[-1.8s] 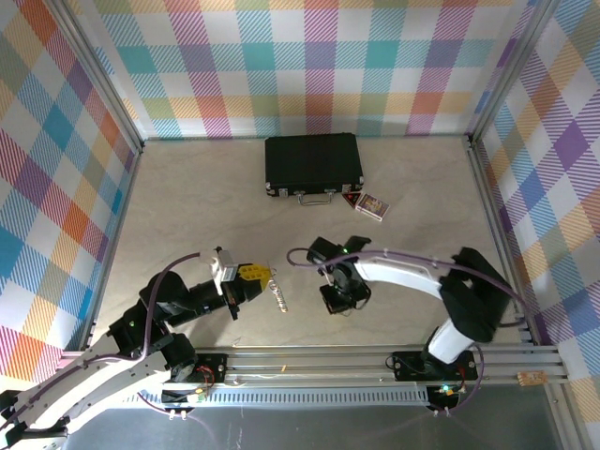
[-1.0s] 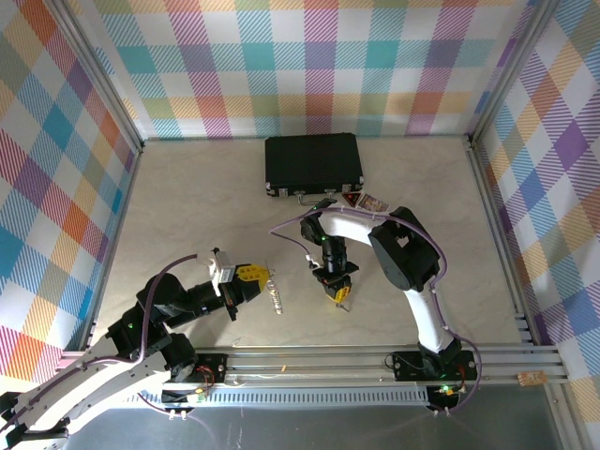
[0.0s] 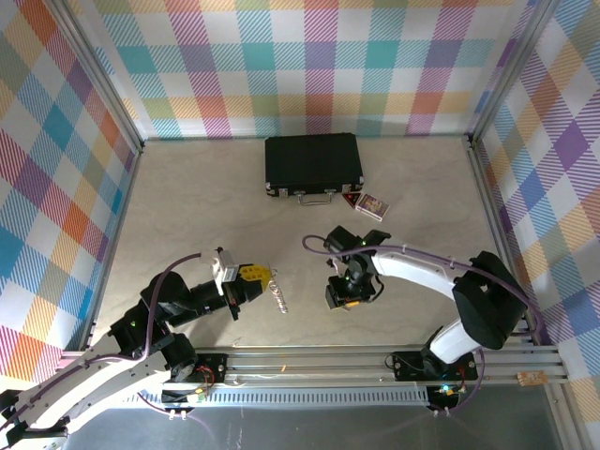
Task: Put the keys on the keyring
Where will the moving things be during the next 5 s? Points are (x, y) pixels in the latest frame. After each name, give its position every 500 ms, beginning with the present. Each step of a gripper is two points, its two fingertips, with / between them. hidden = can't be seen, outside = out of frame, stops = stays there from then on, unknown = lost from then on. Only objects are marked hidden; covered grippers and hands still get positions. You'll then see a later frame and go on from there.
small key: (343, 307) (343, 307) (343, 307) (346, 309) (352, 319) (352, 320) (348, 317) (345, 314) stops
robot's right gripper: (334, 306)/(347, 303) (331, 301)/(340, 300) (334, 302)/(339, 302) (340, 304)/(340, 304) (355, 321)/(356, 320) (351, 320)/(356, 318) (354, 316)/(370, 313) (351, 323)/(365, 321) (352, 323)/(361, 321) stops

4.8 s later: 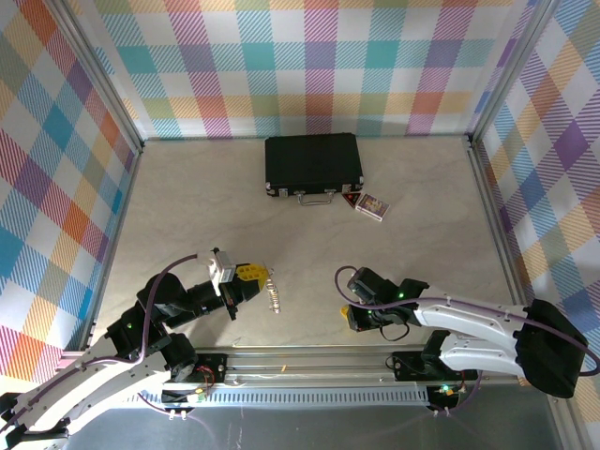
metal keyring with coiled chain: (273, 290) (276, 291) (279, 292) (282, 293) (284, 299) (286, 305) stops
small key: (345, 314) (339, 309) (334, 305) (328, 300) (314, 296) (300, 291) stops
robot's left gripper: (267, 271)/(268, 271) (267, 271)/(268, 272) (266, 271)/(267, 272) (278, 275)/(278, 276) (283, 279)/(284, 280) (286, 283)/(286, 284) stops
robot's right gripper: (352, 322)/(357, 321) (354, 322)/(357, 321) (355, 321)/(356, 321) (338, 296)/(338, 296) (315, 284)/(315, 283) (302, 285)/(303, 285) stops

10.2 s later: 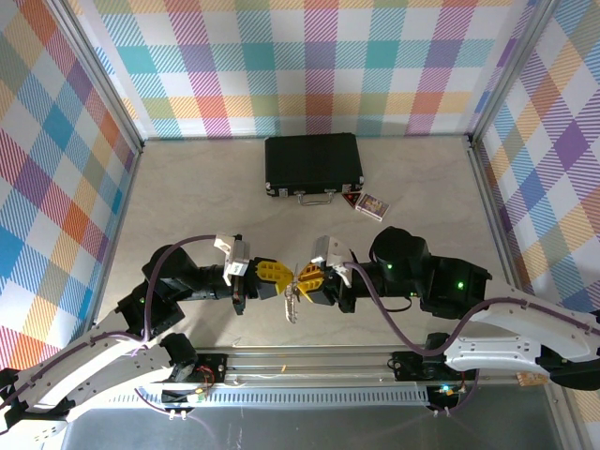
metal keyring with coiled chain: (291, 297) (290, 300) (289, 300) (289, 300) (294, 296) (302, 294) (305, 293) stops
small key: (297, 292) (294, 292) (293, 294) (294, 294) (300, 287) (307, 281) (310, 280) (310, 282) stops
robot's left gripper: (292, 274)/(292, 275) (291, 276)/(291, 277) (291, 279)/(291, 279) (291, 279)/(291, 280) (286, 268)/(290, 294) (283, 256)/(292, 297) (283, 252)/(297, 289) (287, 260)/(297, 292) (292, 263)/(298, 288) (299, 265)/(302, 279) (305, 268)/(306, 273)
robot's right gripper: (298, 286)/(299, 279) (296, 286)/(297, 283) (292, 289)/(293, 284) (294, 285)/(295, 284) (309, 270)/(309, 269) (311, 268)/(311, 268) (312, 269)/(312, 269) (310, 275)/(310, 275) stops

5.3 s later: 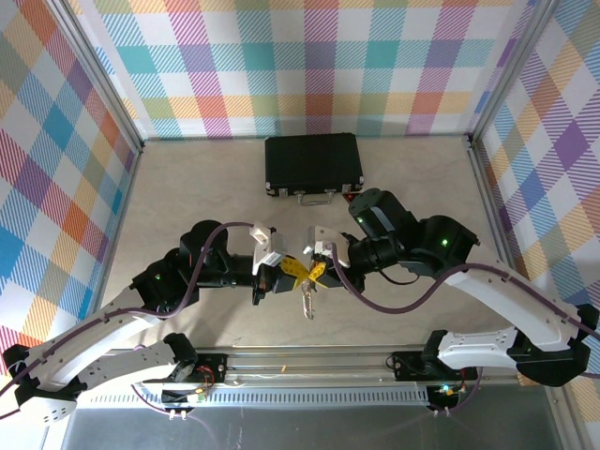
metal keyring with coiled chain: (307, 294) (305, 293) (302, 292) (303, 289) (302, 288) (296, 290) (297, 286) (303, 283) stops
small key: (312, 285) (308, 285) (304, 285) (305, 284) (305, 282) (300, 280) (301, 275) (307, 276) stops
robot's left gripper: (307, 272)/(307, 273) (303, 271)/(304, 272) (302, 270)/(302, 271) (301, 268)/(302, 272) (299, 272)/(299, 273) (294, 267)/(294, 268) (295, 264)/(295, 265) (287, 262)/(289, 272) (300, 259)/(301, 270) (307, 258)/(309, 266) (308, 264)/(308, 265)
robot's right gripper: (311, 277)/(311, 277) (309, 279)/(309, 273) (306, 279)/(305, 272) (308, 274)/(308, 274) (307, 274)/(307, 273) (302, 271)/(303, 266) (302, 267)/(302, 267) (311, 262)/(311, 261) (313, 270)/(313, 269) stops

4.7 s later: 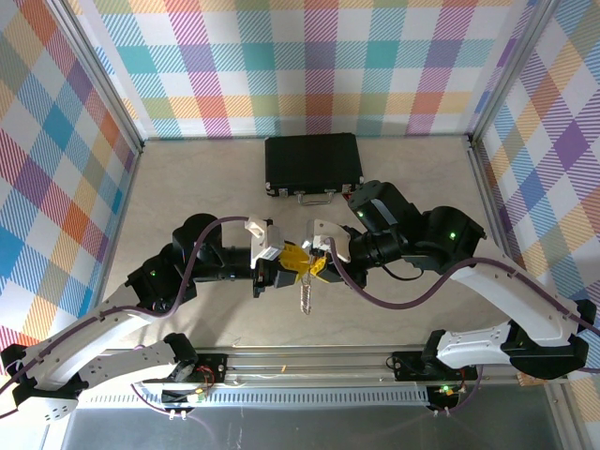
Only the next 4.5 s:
robot's right gripper: (313, 271)/(313, 270) (311, 274)/(311, 268) (311, 274)/(312, 260) (307, 273)/(307, 258) (309, 266)/(309, 261) (306, 262)/(306, 261) (309, 270)/(309, 267) (311, 267)/(312, 257) (312, 266)/(313, 253) (311, 258)/(311, 256)

